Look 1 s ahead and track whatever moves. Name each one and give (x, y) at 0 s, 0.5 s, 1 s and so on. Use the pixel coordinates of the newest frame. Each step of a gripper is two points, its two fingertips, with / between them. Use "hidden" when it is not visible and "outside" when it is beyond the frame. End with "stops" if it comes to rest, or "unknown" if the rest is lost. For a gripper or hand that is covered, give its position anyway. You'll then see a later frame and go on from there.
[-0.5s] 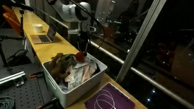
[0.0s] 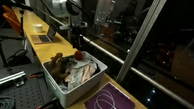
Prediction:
gripper: (80, 50)/(75, 49) (69, 40)/(65, 39) (68, 40)/(63, 39)

